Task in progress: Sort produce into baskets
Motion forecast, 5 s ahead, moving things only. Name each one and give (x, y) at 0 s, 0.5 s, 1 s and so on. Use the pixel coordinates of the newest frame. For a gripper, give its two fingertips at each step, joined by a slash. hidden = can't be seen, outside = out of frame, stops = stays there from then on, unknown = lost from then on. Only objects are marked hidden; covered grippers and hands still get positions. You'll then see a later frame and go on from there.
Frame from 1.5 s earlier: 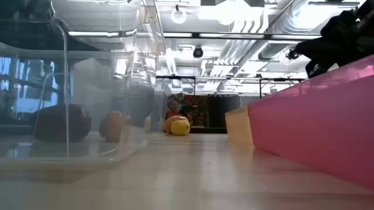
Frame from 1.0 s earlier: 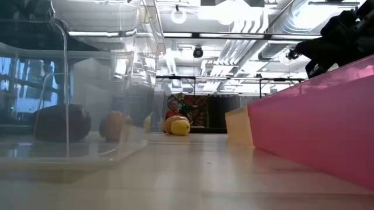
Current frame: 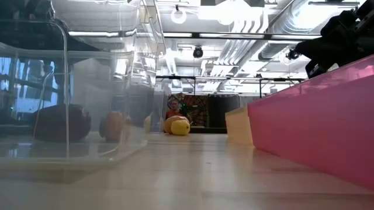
robot's left gripper: (99, 52)/(99, 52) (99, 52)/(99, 52) (94, 24)/(94, 24) (159, 18)/(159, 18) (135, 49)/(134, 47) (136, 71)/(122, 61) (141, 102)/(120, 101) (136, 103)/(113, 99) (135, 111)/(112, 107) (131, 121)/(107, 117) (129, 130)/(107, 125)

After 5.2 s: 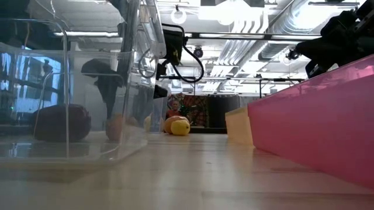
peach: (120, 127) hidden hidden hidden hidden (154, 123) stops
robot's left gripper: (130, 131)/(108, 126) (148, 112)/(136, 110) (167, 36)/(165, 34) (140, 59)/(144, 57) (137, 63)/(142, 60) (138, 61)/(147, 54) (177, 58)/(189, 48) (191, 86)/(201, 87) (188, 104)/(193, 108) (183, 112)/(186, 116) (177, 120)/(179, 125)

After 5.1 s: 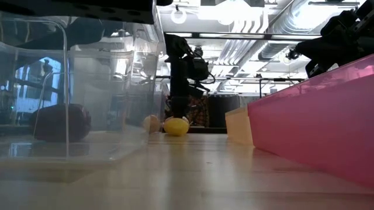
orange-brown sweet potato: (176, 125) (177, 124) (190, 101) (194, 76) (167, 52) hidden (120, 111) (113, 118) (109, 123) stops
robot's left gripper: (177, 120)/(178, 125) (180, 121)/(181, 124) (192, 110)/(194, 112) (196, 63)/(200, 62) (166, 49)/(170, 46) (141, 62)/(147, 57) (134, 68)/(141, 63) (141, 48)/(149, 34) outside outside outside
robot's right gripper: (297, 49)/(297, 49) (297, 49)/(297, 49) (297, 49)/(297, 49) (297, 49)/(297, 49) (297, 49)/(297, 49) (297, 49)/(297, 49) (297, 49)/(297, 49) (297, 49)/(297, 49) (292, 38)/(292, 38) outside (247, 2)/(247, 2)

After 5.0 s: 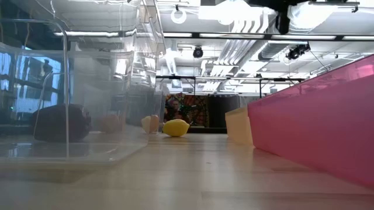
yellow-orange fruit: hidden hidden hidden hidden hidden hidden hidden hidden (251, 26) (256, 56) (261, 79)
robot's right gripper: (247, 2)/(247, 2) outside/(325, 14) outside outside outside outside outside outside (175, 26)/(181, 38) (221, 73)/(226, 79) (256, 84)/(265, 91)

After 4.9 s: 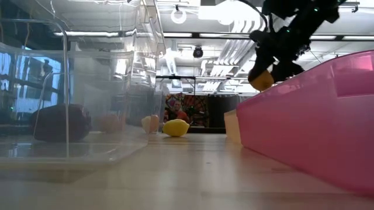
red bell pepper: hidden hidden hidden hidden hidden hidden hidden hidden (345, 36) (349, 57) hidden
robot's right gripper: (252, 81)/(261, 88) (254, 81)/(272, 96) (258, 26)/(270, 53) outside outside outside outside outside (338, 32)/(336, 53) (358, 48)/(361, 70) (352, 41)/outside

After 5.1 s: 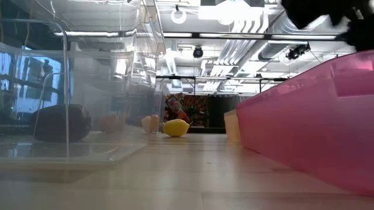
red tomato: hidden hidden hidden hidden hidden hidden (263, 48) (303, 17) hidden hidden hidden
robot's left gripper: outside outside outside (123, 2)/outside (124, 5)/outside (122, 6)/outside outside outside outside outside outside
robot's right gripper: (326, 31)/(355, 64) (232, 78)/(252, 88) (259, 88)/(276, 89) (270, 113)/(286, 112) (274, 127)/(288, 125) (272, 109)/(282, 109) (246, 38)/(251, 50) (291, 4)/(302, 33) (357, 17)/outside outside outside

